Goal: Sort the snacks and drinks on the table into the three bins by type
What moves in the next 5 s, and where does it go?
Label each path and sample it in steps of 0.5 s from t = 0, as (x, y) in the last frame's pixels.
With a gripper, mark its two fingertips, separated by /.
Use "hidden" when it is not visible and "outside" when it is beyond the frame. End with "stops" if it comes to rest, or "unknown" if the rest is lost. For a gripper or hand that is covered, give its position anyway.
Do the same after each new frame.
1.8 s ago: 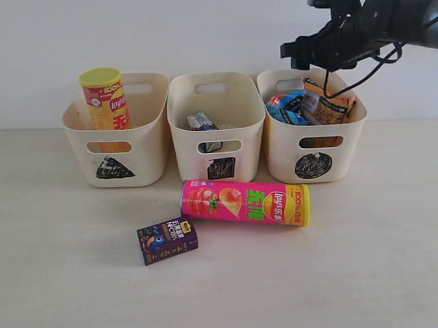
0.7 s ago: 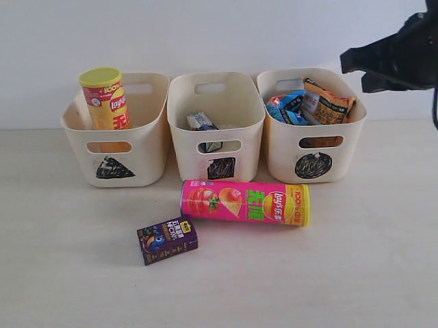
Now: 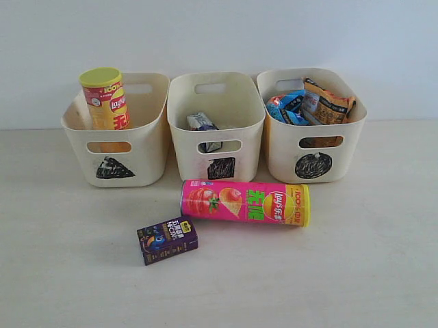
robot's left gripper: outside outside outside outside outside outside outside (19, 54)/(22, 54) outside (124, 190)/(130, 194) (153, 201)/(173, 234)

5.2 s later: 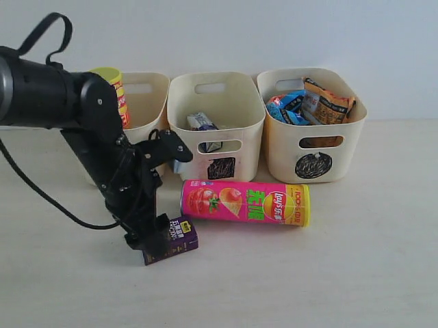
purple juice carton: (168, 240) (168, 241) (165, 197) (187, 113) (207, 58) (220, 123) (224, 149) (224, 149) hidden hidden hidden
pink Lay's chip can: (245, 203) (245, 204) (245, 206) (244, 212) stops
robot's left gripper: (150, 216)/(166, 251) (156, 232)/(165, 255) (147, 192)/(157, 212) (169, 76)/(192, 83) (195, 62)/(218, 65) (202, 78)/(235, 84) (220, 77)/(225, 78) (209, 117)/(211, 118) (207, 186)/(207, 189) (236, 175)/(232, 218) (256, 180)/(248, 234)

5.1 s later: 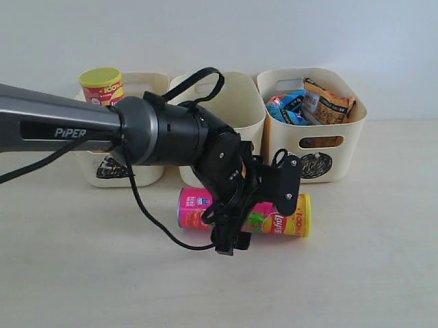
pink Lay's chip can: (244, 213) (244, 219) (261, 201) (283, 156) (247, 75) (126, 12) (30, 6) (42, 39) (67, 62) (92, 84) (107, 108)
yellow Lay's chip can: (110, 120) (110, 120) (110, 120) (110, 120) (110, 120) (110, 120) (110, 120) (110, 120) (117, 119) (124, 118) (132, 117)
robot's left gripper: (257, 186)/(249, 239) (242, 200)/(238, 238) (250, 187)/(255, 227) (263, 151)/(280, 191) (232, 76)/(267, 102) (114, 11)/(156, 20) outside (28, 49)/(67, 48) (65, 71)/(100, 67) (68, 72)/(111, 66) (71, 56)/(95, 53)

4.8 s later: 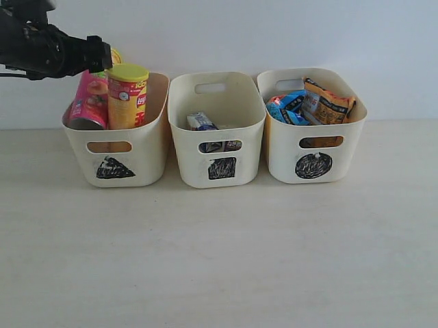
pink Lay's chip can: (97, 90) (123, 135) stops
yellow Lay's chip can: (126, 118) (140, 115) stops
robot's left gripper: (68, 70)/(109, 65) (65, 36)/(67, 36) (28, 6)/(31, 5) outside outside outside outside outside outside outside outside

